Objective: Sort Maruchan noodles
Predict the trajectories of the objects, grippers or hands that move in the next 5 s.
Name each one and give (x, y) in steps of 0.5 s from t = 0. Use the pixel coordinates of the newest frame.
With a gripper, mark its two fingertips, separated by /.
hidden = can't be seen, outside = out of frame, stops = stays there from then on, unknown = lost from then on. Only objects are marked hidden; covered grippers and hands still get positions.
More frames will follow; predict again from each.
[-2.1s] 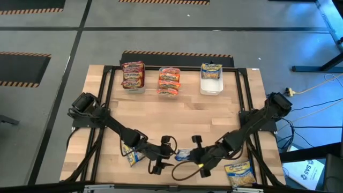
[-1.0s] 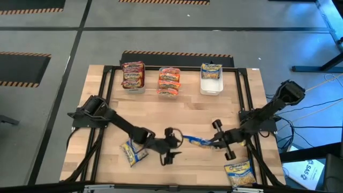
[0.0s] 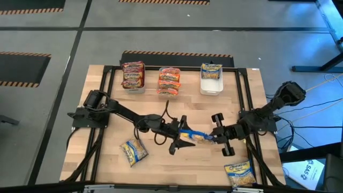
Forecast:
blue Maruchan noodle packet: (196, 136) (191, 135) (186, 134) (181, 133) (180, 133) (185, 132) (192, 131) (190, 129) (184, 128) (181, 128) (179, 129)
robot's left gripper: (199, 136)/(195, 145) (198, 139)/(196, 143) (182, 134)/(182, 138) (173, 132)/(173, 136) (174, 129)/(174, 134) (170, 128)/(170, 133) (167, 127)/(167, 133) (180, 125)/(180, 133) (182, 130)/(181, 139) (183, 125)/(182, 133) (181, 127)/(181, 131)
robot's right gripper: (208, 138)/(208, 138) (205, 139)/(204, 137) (205, 143)/(203, 132) (188, 137)/(188, 128) (177, 136)/(177, 128) (184, 135)/(183, 131) (196, 133)/(196, 129) (193, 132)/(193, 128) (187, 130)/(187, 126) (182, 132)/(182, 127) (191, 136)/(191, 127)

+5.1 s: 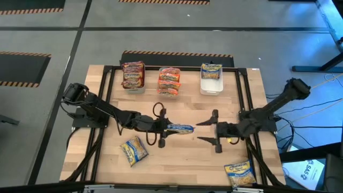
blue Maruchan noodle packet: (178, 129) (178, 129) (178, 129) (185, 121) (202, 101) (209, 90) (210, 85) (211, 79) stops
robot's left gripper: (180, 128)/(180, 132) (178, 127)/(178, 131) (178, 127)/(178, 131) (178, 126)/(178, 132) (172, 128)/(171, 134) stops
robot's right gripper: (196, 137)/(196, 125) (182, 133)/(182, 123) (178, 136)/(178, 128) (179, 132)/(179, 128) (201, 112)/(202, 109) (213, 83)/(213, 80) (210, 74)/(210, 72) (209, 79)/(209, 76) (209, 79)/(210, 75) (212, 71)/(214, 64) (199, 94)/(200, 87)

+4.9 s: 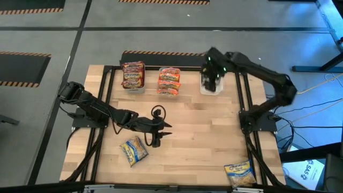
blue Maruchan noodle packet: (134, 151) (134, 151) (134, 151) (134, 151) (135, 150) (140, 147) (147, 149) (147, 148) stops
robot's left gripper: (172, 127)/(172, 133) (171, 130)/(172, 136) (148, 146)/(149, 151) (124, 164)/(127, 168) (127, 156)/(130, 160) (130, 149)/(133, 153) (137, 142)/(140, 146) (133, 145)/(136, 149) (136, 154)/(138, 159) stops
robot's right gripper: (203, 85)/(205, 78) (189, 133)/(187, 124) (179, 158)/(177, 149) (160, 160)/(159, 151) (147, 150)/(148, 142) (149, 158)/(149, 150) (151, 165)/(151, 156) (160, 149)/(160, 141) (151, 140)/(153, 134) (149, 142)/(150, 138) (150, 139)/(150, 139)

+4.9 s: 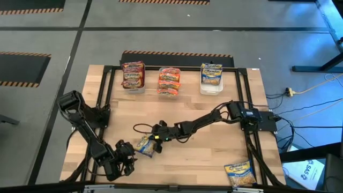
blue Maruchan noodle packet: (146, 146) (150, 145) (152, 145) (152, 145) (152, 145) (153, 147) (153, 148) (152, 148) (153, 149) (159, 147) (171, 139)
robot's left gripper: (136, 154)/(138, 159) (136, 154)/(138, 158) (139, 149)/(141, 156) (145, 146)/(148, 153) (144, 147)/(147, 155) (145, 148)/(148, 156) (144, 148)/(147, 156) (144, 148)/(147, 156) (143, 152)/(145, 160) (142, 151)/(144, 159) (153, 144)/(155, 152)
robot's right gripper: (150, 139)/(150, 139) (157, 135)/(157, 135) (165, 142)/(165, 140) (155, 137)/(157, 129) (155, 140)/(158, 133) (155, 142)/(158, 136) (156, 149)/(158, 143) (154, 152)/(156, 149) (153, 150)/(154, 148) (161, 150)/(161, 148) (174, 141)/(174, 138)

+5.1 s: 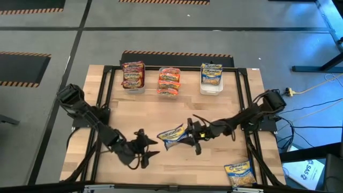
blue Maruchan noodle packet: (173, 137) (174, 132) (176, 137) (176, 143) (174, 139) (171, 137) (167, 136) (168, 136) (167, 135) stops
robot's left gripper: (157, 143)/(159, 152) (169, 136)/(170, 145) (163, 128)/(166, 137) (169, 137)/(169, 146) (164, 139)/(163, 149) (166, 134)/(166, 148) (170, 132)/(170, 147) (170, 136)/(170, 142) (166, 136)/(166, 142) (167, 131)/(167, 137) (167, 130)/(167, 135)
robot's right gripper: (176, 140)/(175, 137) (179, 137)/(179, 133) (179, 139)/(178, 135) (179, 143)/(178, 139) (177, 141)/(176, 136) (176, 140)/(176, 136) (170, 139)/(170, 135) (171, 140)/(170, 135) (185, 141)/(184, 126) (175, 132)/(175, 119) (168, 138)/(168, 127)

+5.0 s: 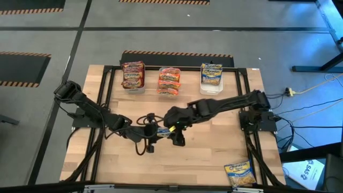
blue Maruchan noodle packet: (167, 132) (168, 132) (176, 129) (197, 106) (213, 84) stops
robot's left gripper: (167, 130)/(167, 135) (167, 129)/(167, 135) (164, 127)/(164, 136) (153, 124)/(153, 132) (155, 120)/(156, 128) (156, 116)/(157, 124) stops
robot's right gripper: (168, 138)/(168, 127) (167, 137)/(167, 131) (172, 134)/(172, 130) (197, 111)/(197, 108) (212, 85)/(213, 82) (211, 80)/(211, 78) (210, 82)/(210, 80) (213, 83)/(214, 80) (213, 85)/(213, 82) (212, 85)/(213, 82) (213, 80)/(216, 74)

